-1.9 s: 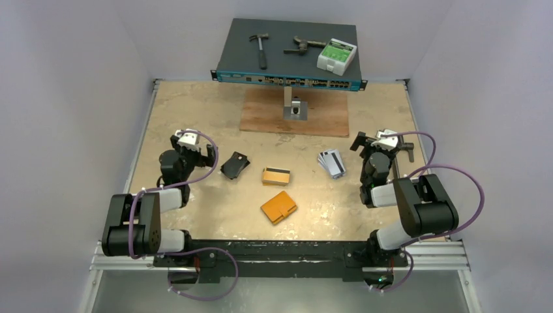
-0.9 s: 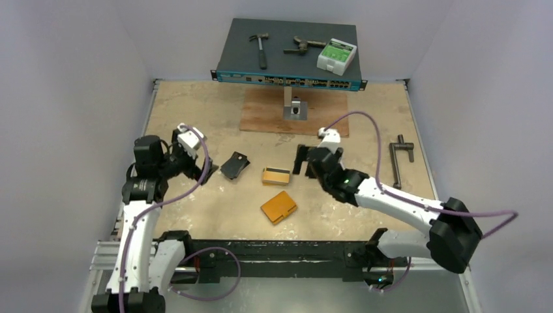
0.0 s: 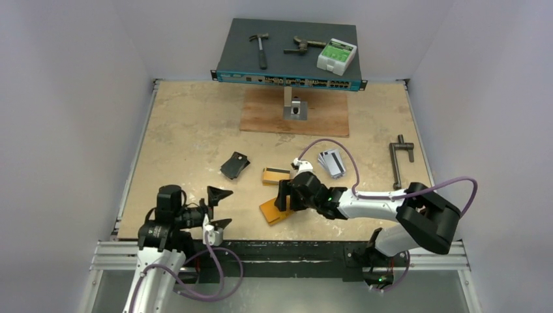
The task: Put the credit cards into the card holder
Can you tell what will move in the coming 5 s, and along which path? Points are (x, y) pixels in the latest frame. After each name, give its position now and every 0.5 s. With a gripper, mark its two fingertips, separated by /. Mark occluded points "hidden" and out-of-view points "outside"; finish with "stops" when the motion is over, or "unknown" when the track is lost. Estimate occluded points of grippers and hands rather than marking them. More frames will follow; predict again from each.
orange card holder: (276, 210) (271, 211) (268, 210) (269, 198) (261, 197) (252, 197) (246, 192) (246, 192) (248, 185) (252, 181) (266, 172)
robot's left gripper: (232, 192)/(232, 219) (245, 202)/(237, 224) (256, 208)/(245, 226) (257, 186)/(248, 209) (254, 186)/(250, 214) (252, 200)/(252, 202) (247, 191)/(247, 192) (244, 192)/(244, 192) (246, 184)/(246, 184) (248, 180)/(247, 181) (234, 158)/(236, 189)
robot's right gripper: (276, 203)/(292, 201) (281, 206)/(283, 206) (279, 202)/(279, 202) (280, 192)/(280, 192) (267, 193)/(268, 192) (260, 195)/(261, 194) (262, 173)/(280, 159) (260, 171)/(274, 166) (252, 178)/(259, 175) (252, 170)/(253, 170) (263, 161)/(264, 161)

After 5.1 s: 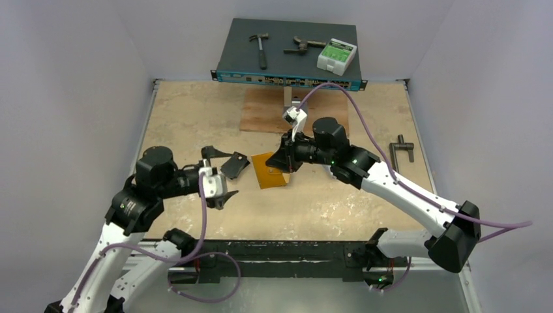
orange card holder: (270, 169) (271, 183) (267, 185) (260, 190) (249, 189) (244, 181) (233, 160) (230, 154) stops
robot's left gripper: (233, 155)/(239, 189) (238, 168)/(245, 187) (240, 175)/(244, 192) (239, 174)/(244, 194) (243, 189)/(243, 194) (237, 178)/(237, 180) (227, 158)/(229, 159) stops
robot's right gripper: (267, 161)/(268, 161) (268, 176)/(269, 175) (261, 179)/(262, 177) (259, 184)/(259, 183) (244, 185)/(245, 183) (245, 162)/(260, 143) (247, 151)/(265, 146) (233, 152)/(250, 149) (227, 148)/(238, 145) (230, 147)/(232, 147) (235, 149)/(237, 149)

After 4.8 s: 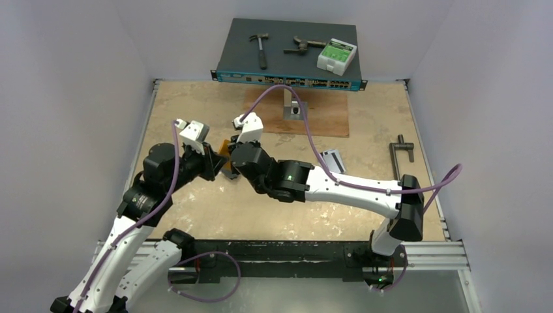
orange card holder: (228, 154) (230, 156) (230, 156) (229, 156) (227, 155) hidden hidden (233, 158) (242, 167) stops
robot's left gripper: (226, 156)/(228, 157) (227, 158)/(229, 158) (227, 157)/(229, 158) (226, 157)/(227, 157) (225, 157)/(227, 158) (224, 154)/(226, 155) (227, 155)/(228, 156) (231, 161)/(233, 162) (237, 169)/(239, 171) (241, 170)/(242, 171) (241, 172)/(242, 174)
robot's right gripper: (233, 148)/(234, 147) (258, 148)/(259, 148) (247, 156)/(266, 150) (226, 158)/(242, 152) (229, 153)/(239, 149) (229, 148)/(233, 146) (234, 149)/(235, 149) (256, 133)/(257, 132) (273, 135)/(277, 133) (240, 167)/(260, 147) (247, 170)/(261, 156)

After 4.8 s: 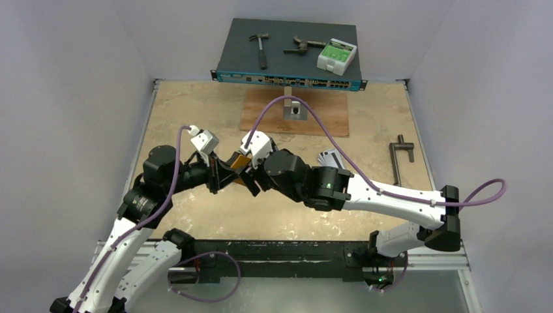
orange card holder: (240, 168) (244, 173) (249, 187) (263, 208) (270, 222) (267, 219) (259, 200) (247, 198) (255, 202) (243, 219) (255, 220)
robot's left gripper: (241, 171)/(242, 172) (242, 173)/(243, 174) (247, 188)/(248, 191) (243, 185)/(246, 210) (239, 187)/(241, 216) (234, 199)/(234, 225) (240, 211)/(235, 234) (243, 214)/(239, 230) (242, 197)/(244, 216) (241, 197)/(244, 216) (245, 194)/(247, 217)
robot's right gripper: (243, 173)/(259, 156) (252, 165)/(256, 161) (256, 171)/(257, 170) (266, 185)/(267, 184) (273, 213)/(274, 213) (252, 205)/(253, 205) (267, 183)/(268, 183) (253, 177)/(253, 178) (255, 184)/(255, 184) (244, 201)/(244, 202) (275, 202)/(276, 202)

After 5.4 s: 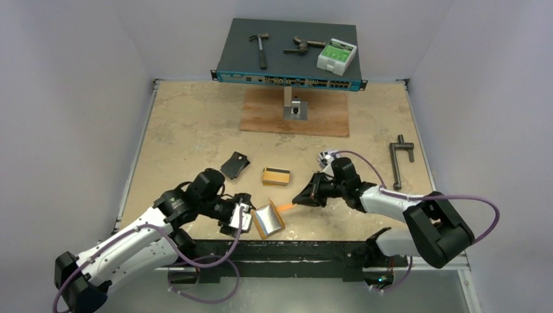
orange card holder: (269, 220) (277, 220) (286, 222) (283, 224) (283, 224) (280, 225) (279, 225) (277, 222) (282, 220) (291, 222) (282, 223)
robot's left gripper: (255, 210)/(249, 231) (264, 212)/(256, 229) (272, 205)/(264, 223) (287, 209)/(274, 226) (280, 222)/(272, 231) (266, 229)/(266, 229) (264, 230)/(263, 230) (263, 229)/(262, 230) (270, 216)/(257, 233) (275, 214)/(265, 227) (256, 171)/(256, 187)
robot's right gripper: (293, 201)/(293, 201) (306, 201)/(307, 201) (304, 207)/(305, 207) (293, 204)/(294, 204) (289, 204)/(289, 204) (293, 212)/(300, 211) (285, 208)/(296, 206) (287, 215)/(288, 215) (284, 212)/(285, 212) (292, 221)/(294, 220) (278, 208)/(282, 206)

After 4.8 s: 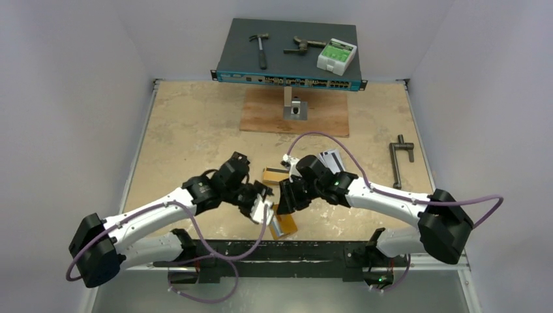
orange card holder: (283, 223) (282, 224) (282, 225) hidden (279, 211) hidden (283, 208) (283, 206) stops
robot's left gripper: (273, 195)/(267, 210) (245, 174)/(245, 189) (247, 182)/(246, 196) (239, 175)/(240, 190) (238, 182)/(238, 197) (247, 197)/(243, 212) (249, 198)/(245, 211) (244, 200)/(241, 214) (241, 204)/(238, 218) stops
robot's right gripper: (278, 212)/(284, 209) (291, 203)/(292, 203) (277, 219)/(299, 205) (275, 234)/(291, 216) (271, 224)/(278, 217) (274, 209)/(276, 208) (274, 223)/(286, 210) (268, 214)/(278, 204) (270, 206)/(271, 205) (265, 204)/(279, 194) (264, 211)/(273, 199)

